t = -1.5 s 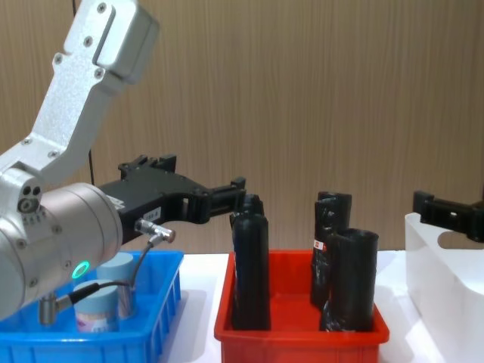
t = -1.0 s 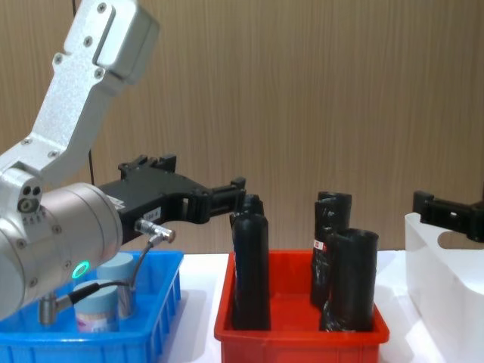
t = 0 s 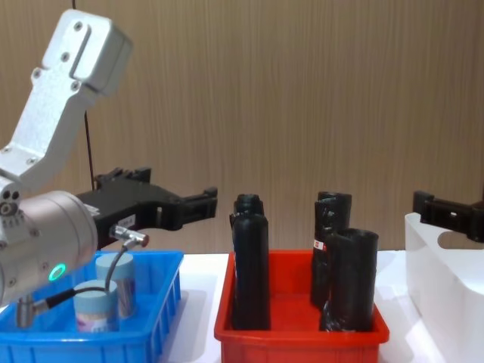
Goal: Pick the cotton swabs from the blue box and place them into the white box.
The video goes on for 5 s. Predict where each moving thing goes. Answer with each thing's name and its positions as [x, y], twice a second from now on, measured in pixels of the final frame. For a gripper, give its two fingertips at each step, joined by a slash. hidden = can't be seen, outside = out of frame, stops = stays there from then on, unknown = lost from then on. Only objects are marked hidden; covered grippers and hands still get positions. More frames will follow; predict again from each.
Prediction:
cotton swab jar with blue lid: [96, 309] [96, 309] [96, 309] [96, 309] [96, 309] [96, 309] [103, 309] [104, 299] [138, 268] [172, 238] [205, 215]
left gripper: [146, 175]/[213, 195] [111, 208]/[180, 224] [76, 242]/[146, 254] [56, 262]/[124, 272] [55, 279]/[123, 285] [76, 289]/[138, 293] [92, 290]/[133, 296] [92, 278]/[133, 284] [127, 245]/[166, 251] [162, 211]/[198, 218] [196, 185]/[230, 192]

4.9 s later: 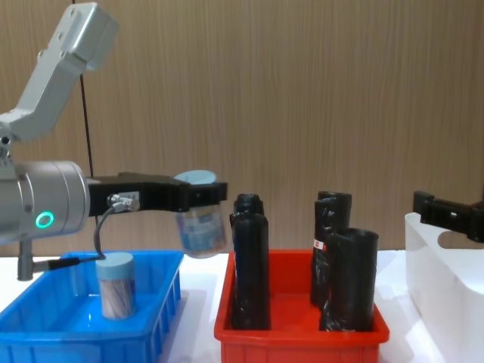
cotton swab jar with blue lid: [200, 214] [228, 219] [257, 223] [285, 228] stops
left gripper: [191, 185]/[225, 191] [218, 186]/[254, 195] [246, 188]/[283, 198] [274, 189]/[312, 201] stops
right gripper: [416, 202]/[482, 191] [416, 202]/[482, 191] [416, 202]/[482, 191] [416, 202]/[482, 191] [410, 202]/[477, 189] [392, 210]/[450, 192] [365, 227]/[415, 203] [335, 244]/[381, 216] [306, 261]/[348, 229] [284, 266]/[327, 232] [266, 267]/[311, 233]

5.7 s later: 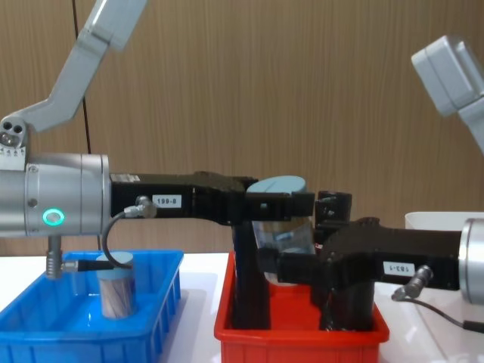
cotton swab jar with blue lid: [282, 230] [283, 225] [330, 217] [411, 200] hidden hidden hidden hidden hidden hidden hidden
left gripper: [275, 191]/[313, 204] [276, 189]/[318, 208] [276, 188]/[318, 208] [276, 188]/[318, 208] [276, 188]/[318, 208] [276, 188]/[318, 208] [276, 188]/[318, 208] [272, 190]/[316, 211] [258, 190]/[308, 212] [240, 187]/[294, 212] [219, 182]/[279, 208]
right gripper: [259, 259]/[291, 237] [259, 254]/[292, 233] [306, 244]/[337, 224] [387, 225]/[418, 209] outside outside outside [467, 228]/[482, 216] [453, 221]/[482, 209] [430, 210]/[482, 198] [416, 202]/[482, 191]

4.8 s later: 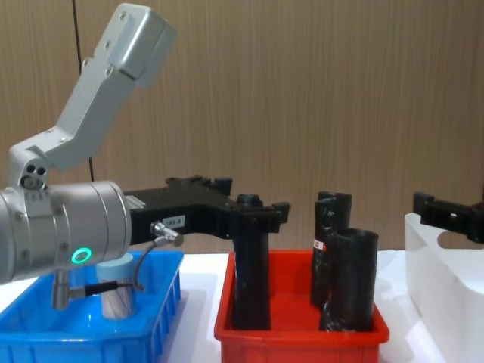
left gripper: [229, 186]/[287, 212] [205, 177]/[268, 202] [182, 167]/[250, 190] [172, 162]/[242, 185] stops
right gripper: [416, 203]/[482, 191] [416, 202]/[482, 191] [416, 202]/[482, 191] [416, 202]/[482, 191] [414, 203]/[482, 191] [400, 225]/[465, 211] [374, 244]/[436, 231] [349, 259]/[408, 246] [336, 264]/[388, 253] [331, 264]/[364, 254] [332, 259]/[359, 249]

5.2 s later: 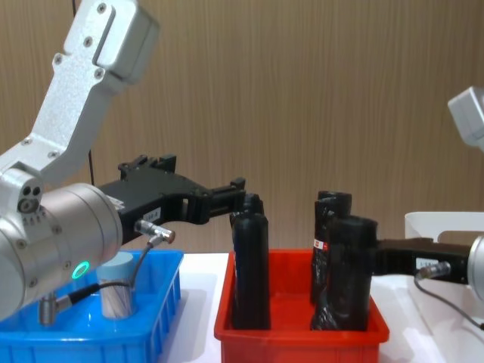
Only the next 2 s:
black trash bag roll: [347, 276] [365, 224] [400, 209] [438, 204] [476, 198]
right gripper: [333, 257]/[357, 247] [354, 193]/[377, 186] [391, 177]/[409, 171] [432, 173]/[443, 167] [473, 169]/[477, 163]

